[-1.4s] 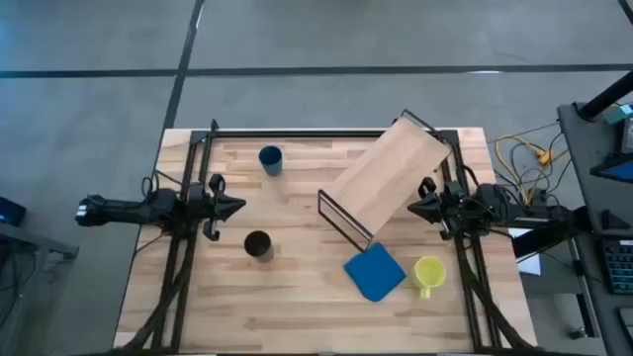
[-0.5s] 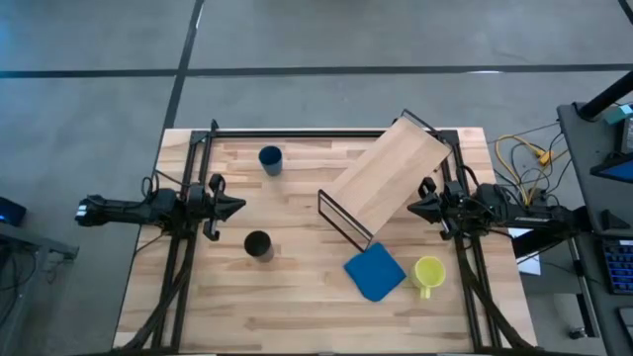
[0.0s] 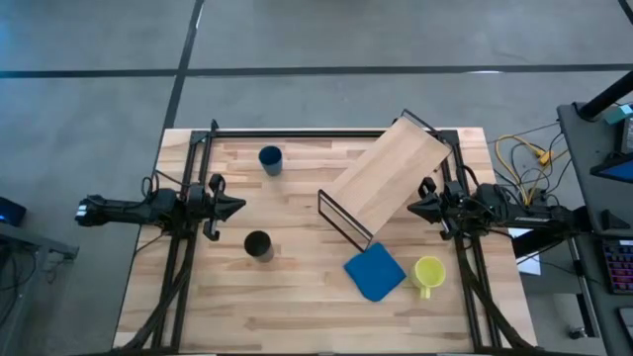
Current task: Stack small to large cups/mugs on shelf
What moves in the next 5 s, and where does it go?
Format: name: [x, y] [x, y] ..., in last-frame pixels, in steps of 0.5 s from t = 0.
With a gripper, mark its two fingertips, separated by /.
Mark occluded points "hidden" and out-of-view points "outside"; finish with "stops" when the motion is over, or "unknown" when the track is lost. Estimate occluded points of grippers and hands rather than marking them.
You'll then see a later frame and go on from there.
robot's left gripper: [246, 204]/[246, 204] [246, 204]/[246, 204] [246, 204]/[246, 204] [245, 200]/[245, 200] [238, 201]/[238, 201] [224, 164]/[224, 164] [201, 136]/[201, 136] [223, 142]/[223, 142] [219, 138]/[219, 139] [215, 132]/[215, 140] [223, 138]/[223, 146]
robot's right gripper: [408, 207]/[408, 207] [408, 207]/[408, 207] [408, 207]/[408, 207] [409, 194]/[409, 194] [443, 178]/[443, 178] [446, 149]/[446, 149] [453, 120]/[453, 120] [441, 139]/[441, 139] [412, 167]/[411, 164] [416, 210]/[416, 204] [440, 241]/[442, 237]

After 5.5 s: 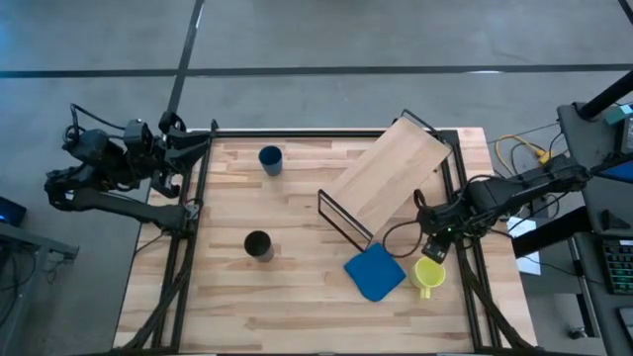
yellow mug: [428, 275] [428, 275] [428, 275] [422, 258] [416, 240] [405, 221] [387, 203] [373, 201] [370, 199] stops
robot's right gripper: [431, 252]/[433, 248] [437, 263]/[439, 260] [432, 259]/[433, 255] [431, 259]/[432, 255] [421, 257]/[421, 257] [413, 202]/[413, 202] [389, 183]/[389, 183] [371, 184]/[371, 184] [370, 182]/[370, 182] [367, 184]/[367, 182] [367, 177]/[367, 174]

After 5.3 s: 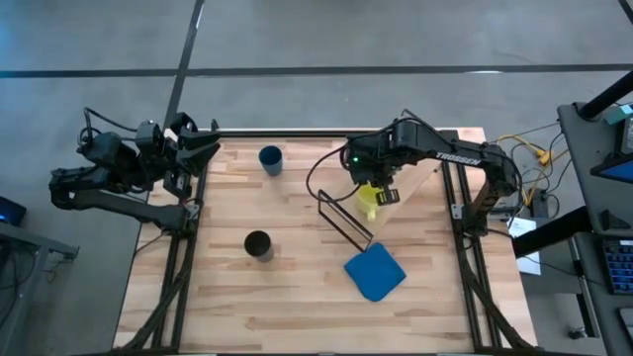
blue cup: [271, 160] [271, 160] [271, 160] [271, 160] [271, 160] [271, 160] [271, 160] [271, 160] [271, 162] [270, 169] [288, 155]
robot's left gripper: [234, 140]/[233, 148] [235, 140]/[235, 148] [251, 135]/[255, 140] [270, 136]/[275, 140] [273, 136]/[278, 139] [279, 150]/[284, 153] [278, 155]/[282, 158] [278, 157]/[283, 159] [277, 161]/[279, 162] [280, 169]/[280, 169] [292, 156]/[293, 156]
robot's right gripper: [371, 179]/[370, 177] [368, 172]/[368, 169] [368, 168]/[368, 165] [399, 183]/[398, 180] [404, 198]/[403, 195] [404, 215]/[403, 212] stops

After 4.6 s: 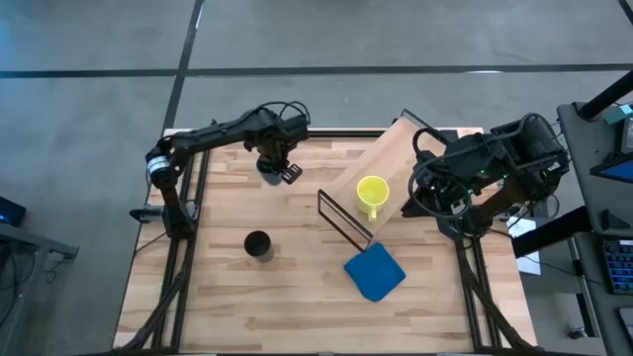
blue cup: [270, 170] [293, 151] [333, 130] [356, 140] [375, 154] [370, 222] [366, 237] [362, 251] [361, 257] stops
robot's left gripper: [280, 170]/[280, 170] [294, 150]/[294, 150] [331, 134]/[331, 134] [358, 148]/[358, 148] [363, 166]/[363, 166] [356, 233]/[356, 233] [331, 263]/[331, 263] [333, 271]/[333, 271] [333, 272]/[333, 272] [340, 272]/[341, 276] [345, 272]/[348, 279]
robot's right gripper: [403, 216]/[403, 212] [403, 214]/[402, 211] [400, 206]/[399, 202] [397, 180]/[398, 176] [398, 180]/[398, 176] [406, 174]/[406, 171] [401, 209]/[401, 205] [386, 238]/[385, 235] [391, 239]/[390, 236] [397, 236]/[396, 233] [401, 242]/[400, 239]

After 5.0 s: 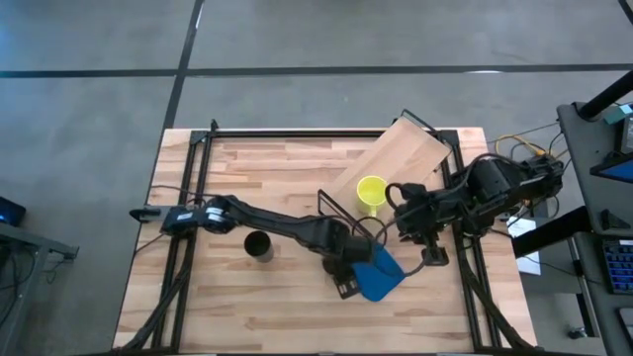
blue cup: [362, 259] [362, 261] hidden hidden hidden hidden hidden [411, 218] hidden hidden hidden
robot's left gripper: [345, 272]/[348, 279] [337, 258]/[341, 264] [310, 232]/[314, 238] [297, 204]/[302, 210] stops
robot's right gripper: [401, 242]/[400, 239] [389, 256]/[388, 251] [355, 275]/[351, 267] [343, 282]/[339, 275] [338, 275]/[336, 269] [353, 275]/[352, 274] [382, 273]/[382, 273] [412, 236]/[412, 236] [412, 197]/[412, 197] [404, 181]/[404, 181] [398, 182]/[398, 182]

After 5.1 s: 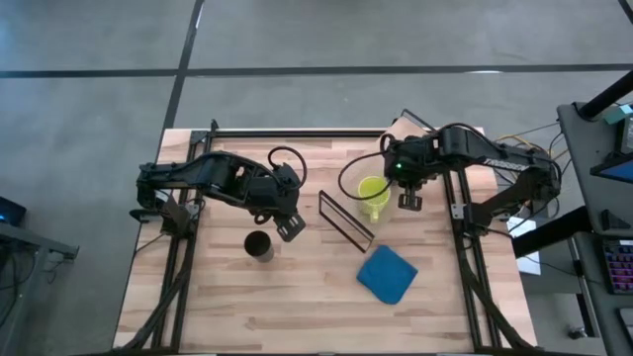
dark grey cup: [259, 246] [259, 246] [259, 246] [259, 246] [259, 246] [259, 246] [259, 246] [266, 248] [298, 256] [331, 261] [356, 256]
robot's left gripper: [293, 205]/[298, 211] [293, 205]/[298, 211] [293, 205]/[298, 211] [293, 205]/[298, 211] [291, 217]/[297, 222] [261, 255]/[269, 258] [269, 253]/[276, 256] [266, 252]/[273, 255] [306, 267]/[306, 267] [339, 273]/[339, 273] [344, 267]/[344, 267]

